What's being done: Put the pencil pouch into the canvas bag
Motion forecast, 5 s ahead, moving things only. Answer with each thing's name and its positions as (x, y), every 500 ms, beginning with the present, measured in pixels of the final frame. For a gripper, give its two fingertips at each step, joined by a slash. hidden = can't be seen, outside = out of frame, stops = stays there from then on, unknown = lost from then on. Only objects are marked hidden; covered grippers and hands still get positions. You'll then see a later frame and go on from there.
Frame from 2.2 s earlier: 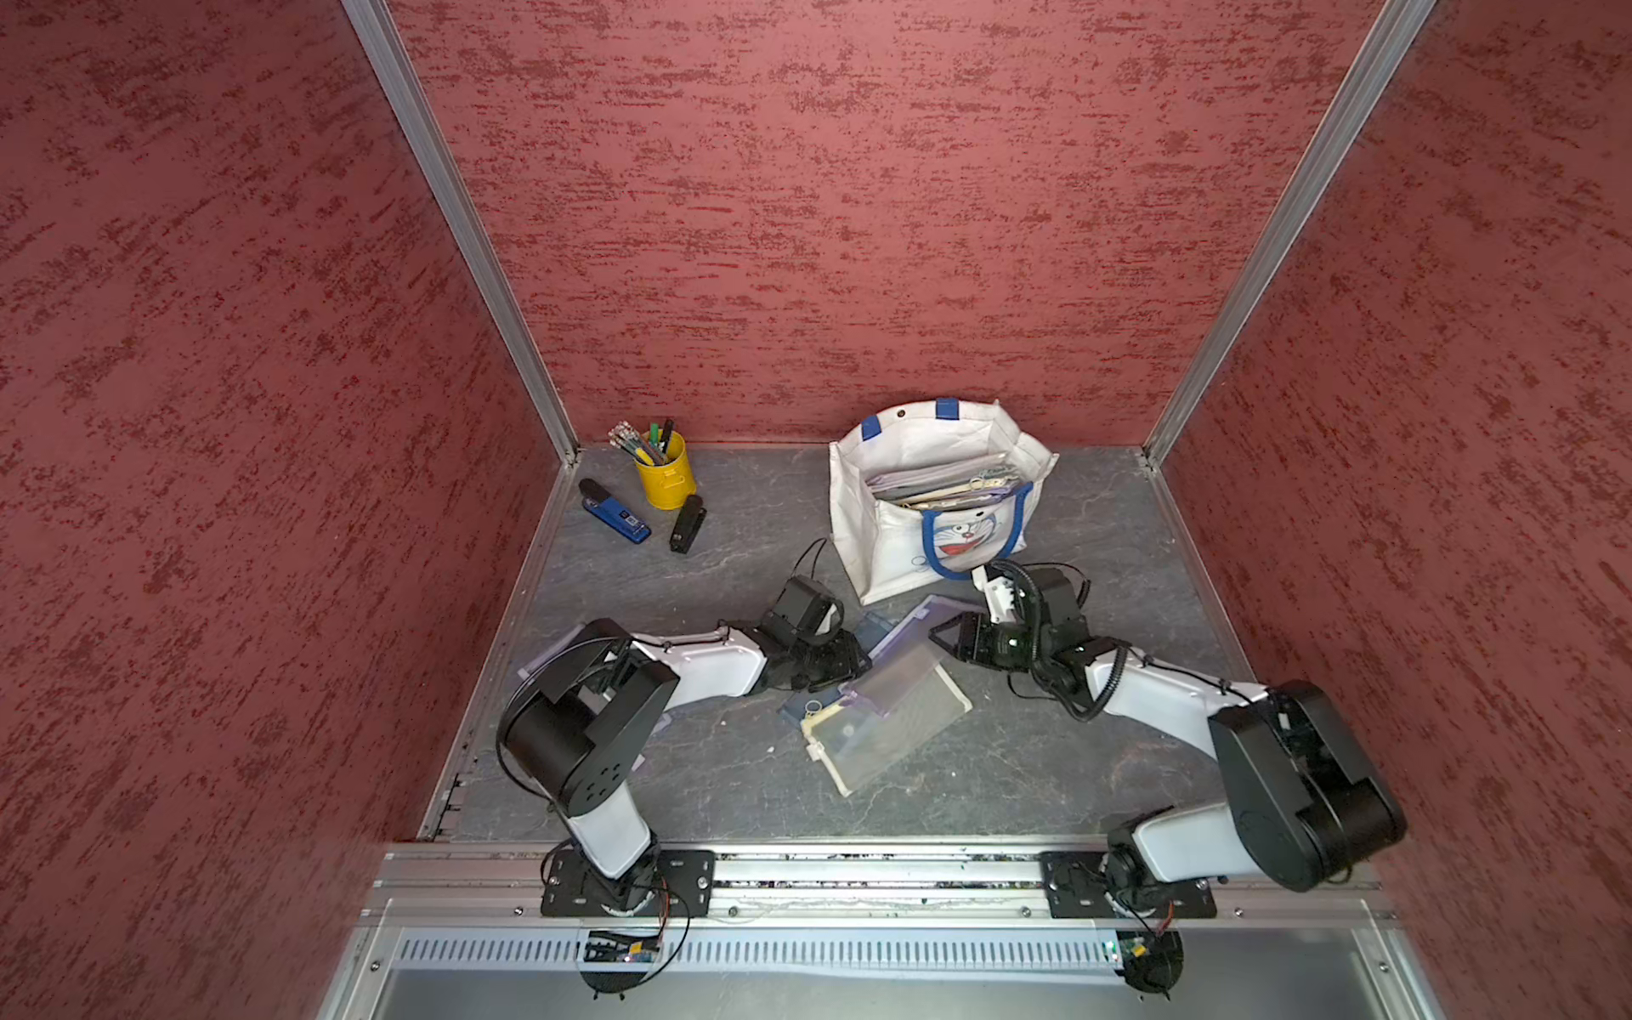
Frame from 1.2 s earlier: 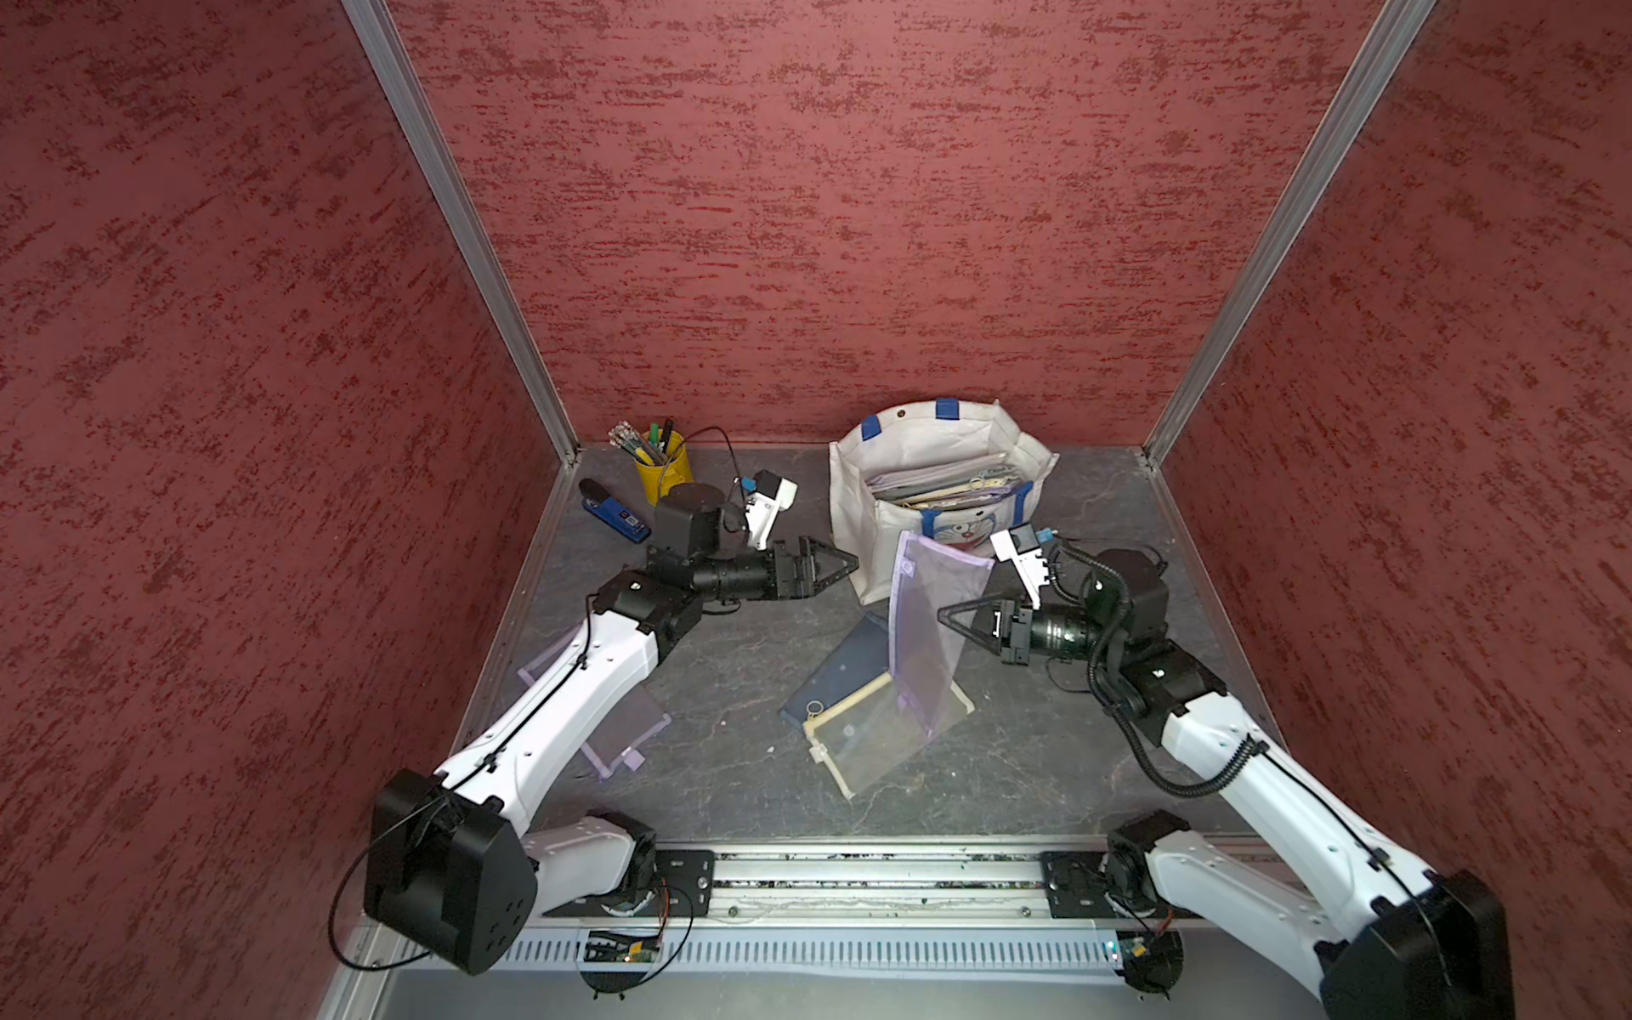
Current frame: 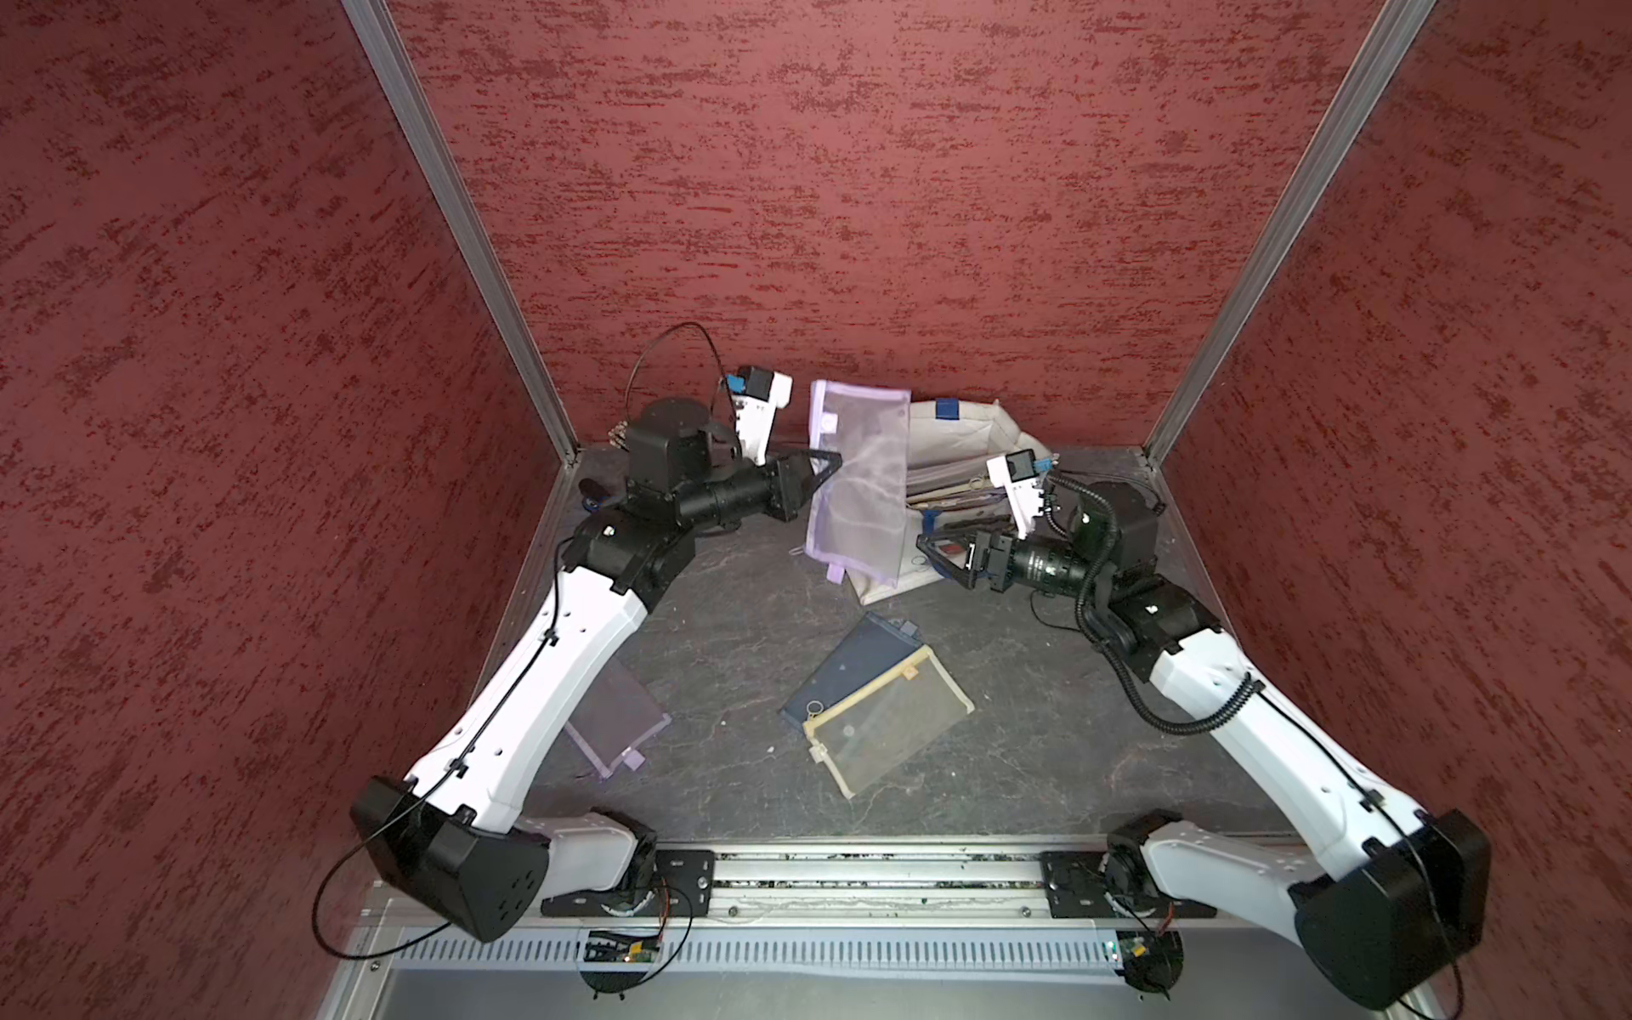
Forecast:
purple mesh pencil pouch: (857, 479) (900, 372) (926, 423) (945, 463) (945, 481) stops
cream mesh pencil pouch: (887, 719) (887, 719) (887, 719) (887, 719) (887, 719) (887, 719) (887, 719) (887, 719) (892, 720) (913, 724) (921, 694)
robot's left gripper: (837, 460)/(839, 460) (894, 352)/(895, 352) (917, 421)/(918, 423) (928, 421)/(946, 437) (939, 441)/(956, 454) (896, 500)/(933, 521) (848, 663)/(894, 674) (838, 671)/(882, 672) (837, 675)/(878, 675) (872, 714)/(906, 715) (861, 664)/(892, 660)
robot's right gripper: (918, 540)/(943, 531) (970, 553)/(1017, 556) (994, 573)/(1047, 576) (998, 573)/(1049, 576) (996, 571)/(1047, 575) (988, 652)/(1035, 669) (995, 683)/(1031, 718) (973, 698)/(1007, 735) (952, 705)/(982, 739) (925, 691)/(942, 711) (928, 671)/(929, 671)

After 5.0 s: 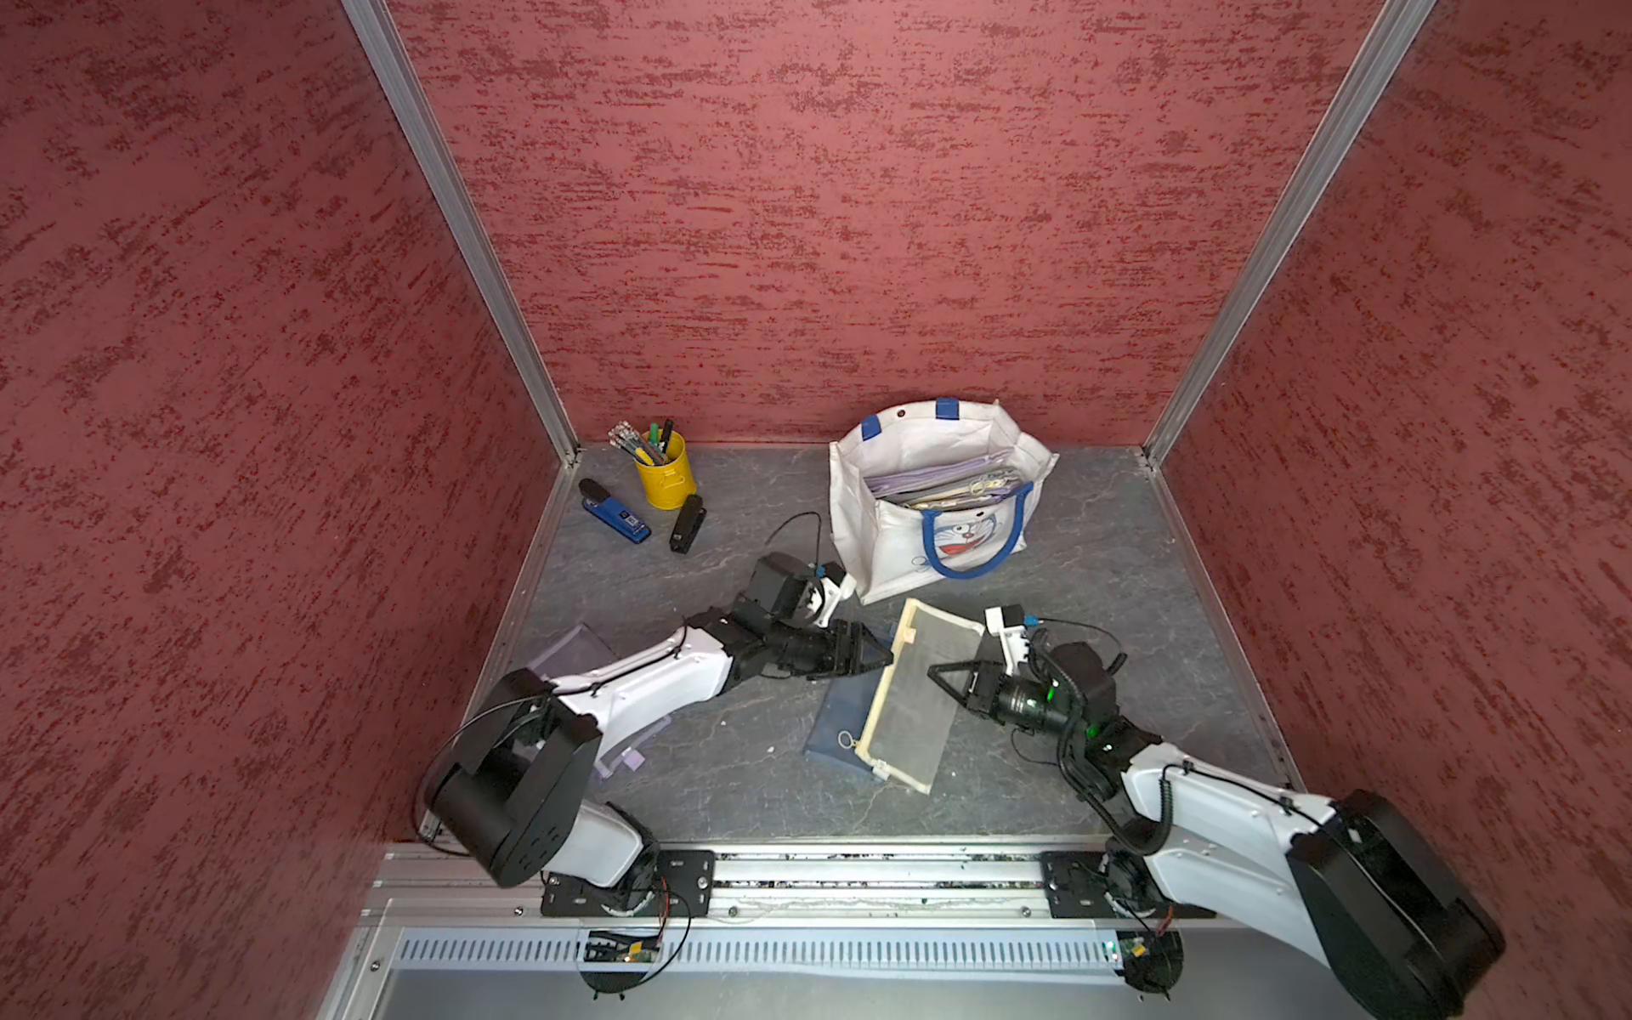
cream mesh pencil pouch: (921, 694) (895, 627) (885, 551) (878, 446) (904, 399) (929, 423) (940, 459) (940, 474) stops
robot's left gripper: (862, 664)/(892, 660) (859, 611)/(883, 617) (886, 547)/(887, 548) (869, 451)/(870, 451) (907, 372)/(908, 373) (930, 420)/(931, 421) (940, 448)/(947, 456) (927, 419)/(955, 447) (866, 491)/(905, 513) (807, 663)/(845, 657) (842, 690)/(875, 681)
robot's right gripper: (928, 671)/(929, 671) (907, 606)/(907, 606) (921, 538)/(924, 535) (977, 487)/(1018, 495) (993, 539)/(1045, 551) (1007, 549)/(1062, 560) (1022, 547)/(1077, 559) (1033, 544)/(1089, 558) (1020, 596)/(1072, 617) (954, 656)/(991, 683) (903, 658)/(930, 680)

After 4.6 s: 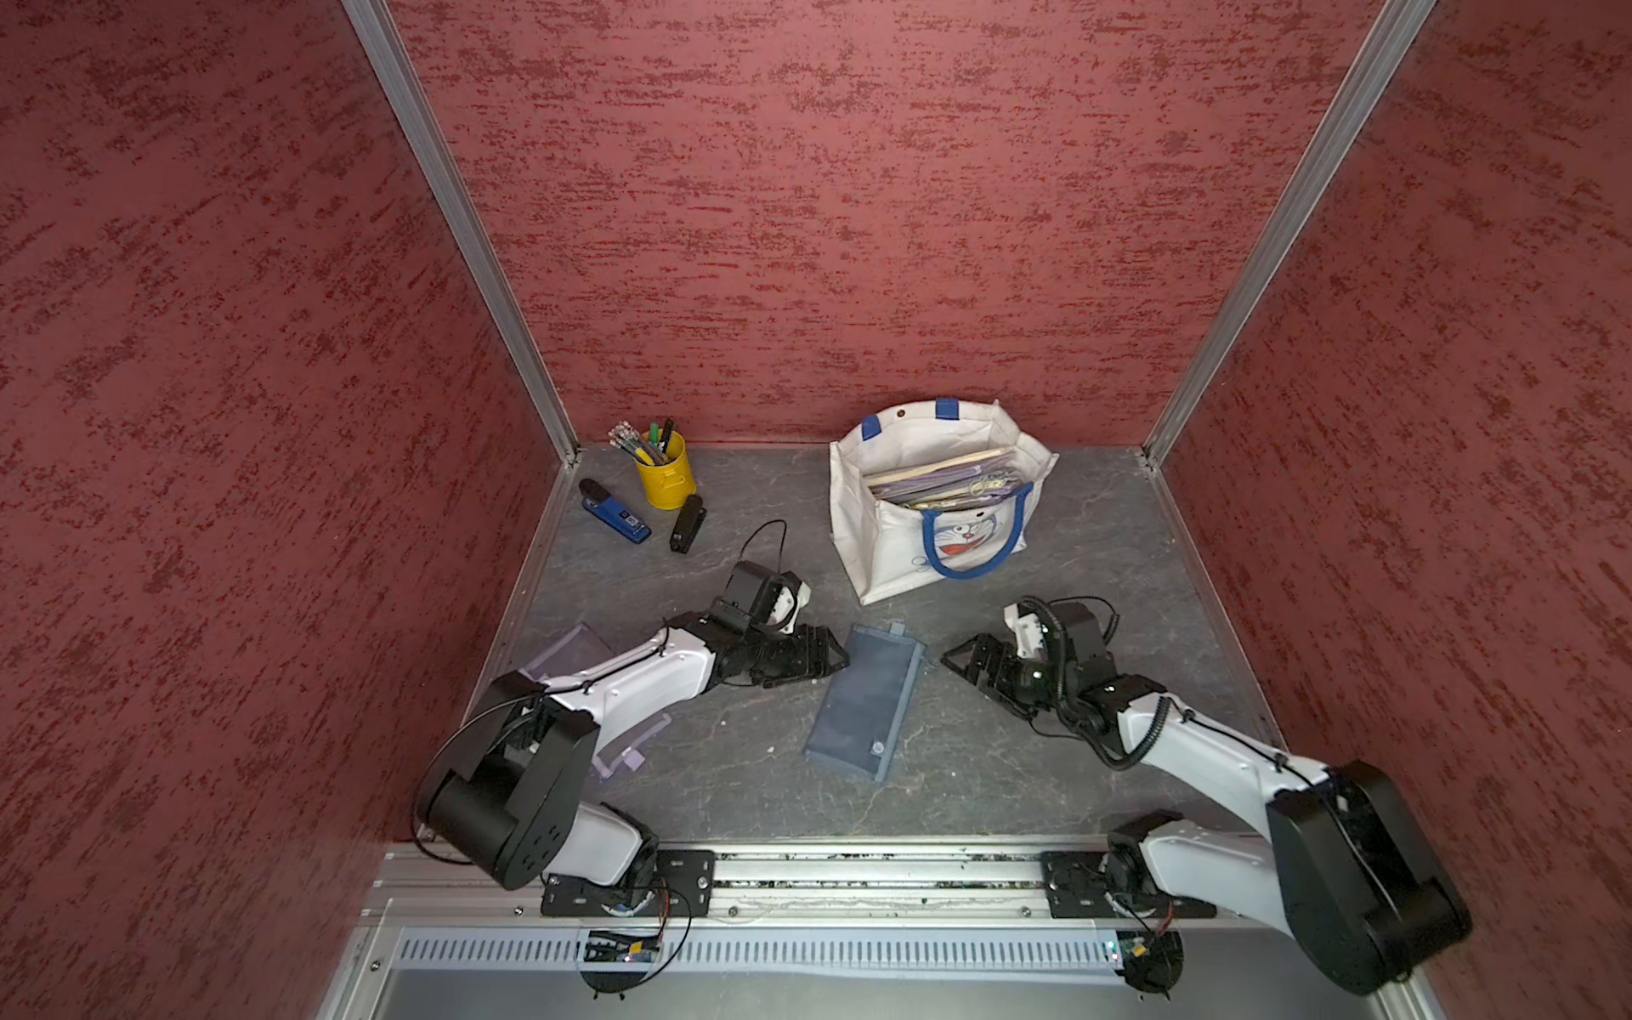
blue mesh pencil pouch: (864, 701) (890, 701) (892, 657) (894, 613) (896, 584) (899, 575) (899, 567) (896, 556) (904, 532) (927, 492) (951, 452)
robot's left gripper: (811, 670)/(848, 662) (854, 693)/(885, 684) (867, 673)/(890, 664) (830, 594)/(851, 590) (866, 574)/(879, 575) (835, 544)/(852, 547) (837, 530)/(853, 530) (858, 537)/(873, 540) (861, 508)/(861, 508) (925, 391)/(925, 392) (935, 434)/(936, 435)
robot's right gripper: (942, 658)/(978, 686) (897, 657)/(921, 677) (905, 658)/(905, 659) (913, 584)/(913, 584) (896, 557)/(896, 556) (906, 549)/(906, 549) (904, 538)/(904, 538) (906, 531)/(906, 531) (903, 514)/(912, 509) (950, 556)/(981, 564) (960, 576)/(996, 584)

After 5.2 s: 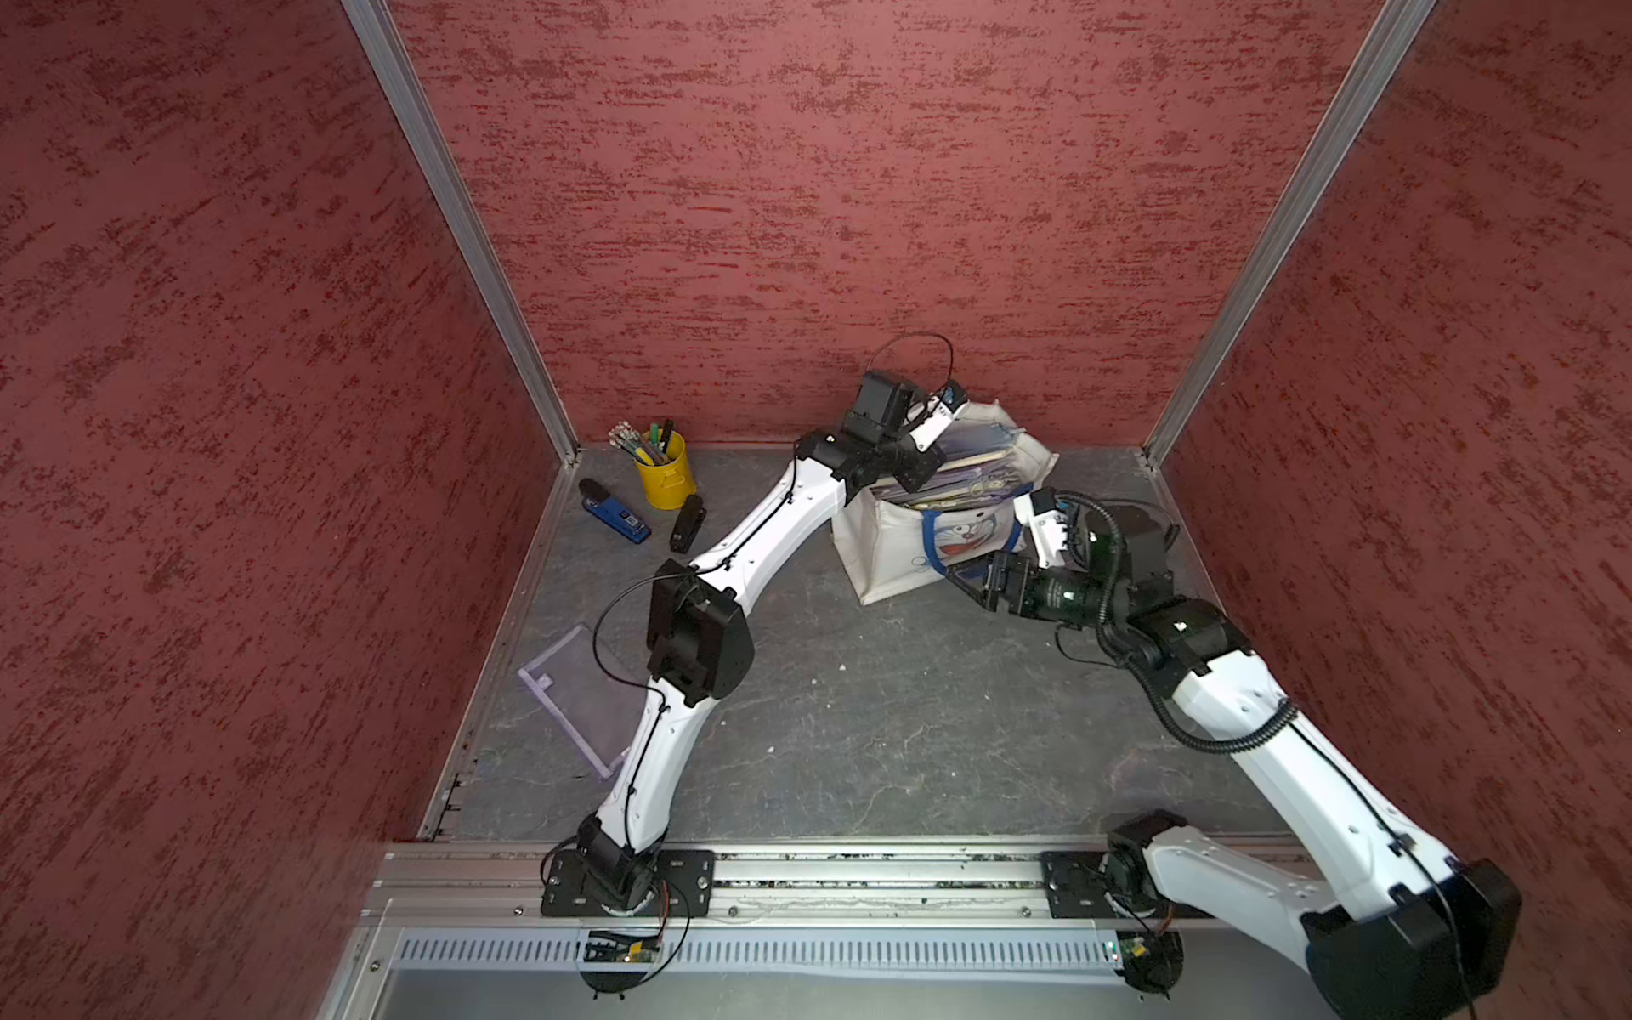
purple mesh pencil pouch: (594, 699) (594, 699) (595, 698) (596, 698) (598, 697) (635, 681) (783, 666) (821, 666) (831, 663) (874, 653) (877, 641)
robot's left gripper: (934, 447)/(935, 448) (926, 443)/(941, 457) (921, 429)/(950, 456) (764, 513)/(816, 515) (646, 684)/(684, 641) (685, 682)/(723, 641) (840, 694)/(883, 663) (801, 639)/(836, 609) (787, 684)/(824, 660) (856, 690)/(888, 672) (830, 684)/(858, 666)
robot's right gripper: (949, 571)/(983, 579) (945, 557)/(980, 559) (978, 540)/(1020, 540) (1018, 563)/(1068, 576) (993, 583)/(1038, 594) (973, 575)/(1016, 580) (971, 608)/(1010, 616) (943, 644)/(976, 659) (898, 655)/(923, 669) (879, 652)/(895, 661) (887, 641)/(888, 641)

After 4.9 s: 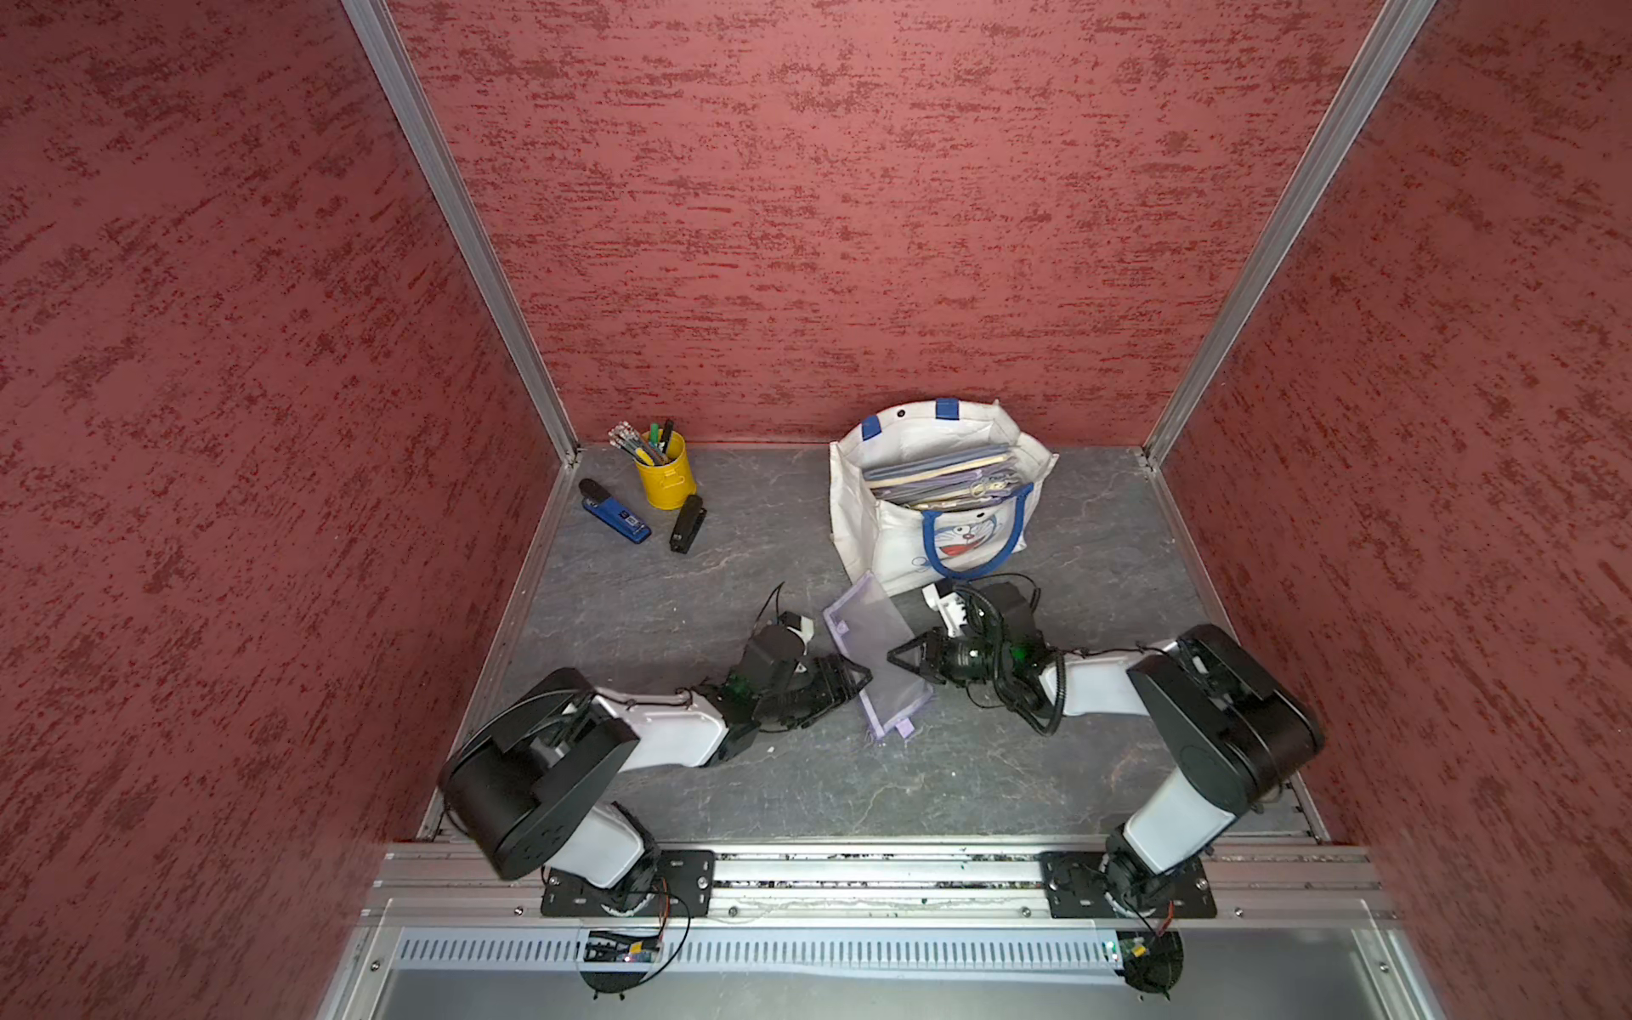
purple mesh pencil pouch: (880, 655) (868, 583) (856, 511) (881, 423) (921, 393) (939, 448) (943, 467) (942, 468) (939, 470) stops
robot's left gripper: (841, 694)/(869, 676) (807, 601)/(836, 591) (857, 537)/(857, 537) (875, 354)/(876, 354) (920, 373)/(921, 373) (947, 433)/(948, 434) (942, 446)/(958, 470) (903, 405)/(953, 431) (857, 487)/(903, 484) (874, 509)/(877, 508) (863, 512)/(866, 512)
robot's right gripper: (888, 655)/(888, 656) (889, 587)/(889, 586) (888, 571)/(888, 569) (971, 541)/(990, 539) (994, 566)/(1020, 571) (1002, 580)/(1028, 587) (1007, 545)/(1035, 552) (1017, 469)/(1060, 477) (965, 466)/(1002, 465) (954, 462)/(977, 460) (941, 465)/(979, 459)

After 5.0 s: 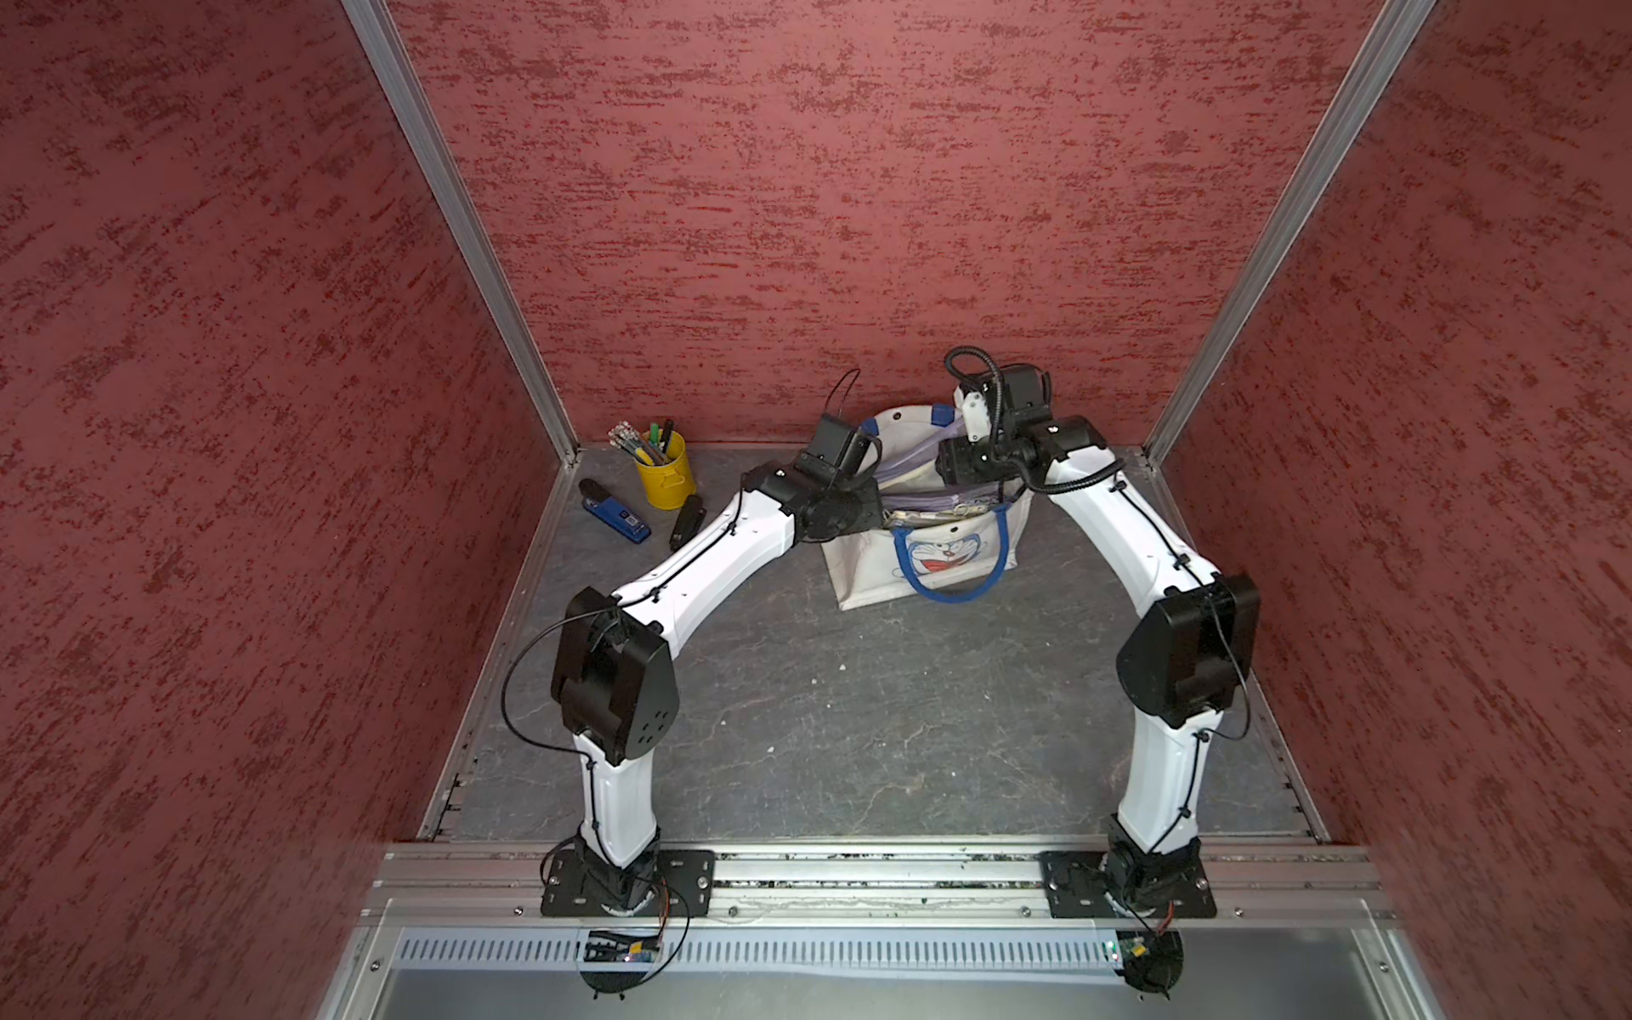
robot's left gripper: (863, 512)/(866, 512) (859, 516)/(862, 515) (856, 513)/(858, 513) (846, 501)/(849, 501) (847, 468)/(854, 467) (774, 477)/(837, 488) (647, 658)/(712, 642) (611, 610)/(675, 591) (613, 565)/(677, 553) (627, 593)/(687, 583) (642, 575)/(701, 573)
robot's right gripper: (941, 465)/(979, 459) (917, 414)/(953, 407) (918, 495)/(948, 491) (922, 387)/(976, 382) (1005, 467)/(1073, 467) (1050, 553)/(1114, 565) (1075, 611)/(1135, 632) (1081, 585)/(1141, 604) (1086, 570)/(1145, 588) stops

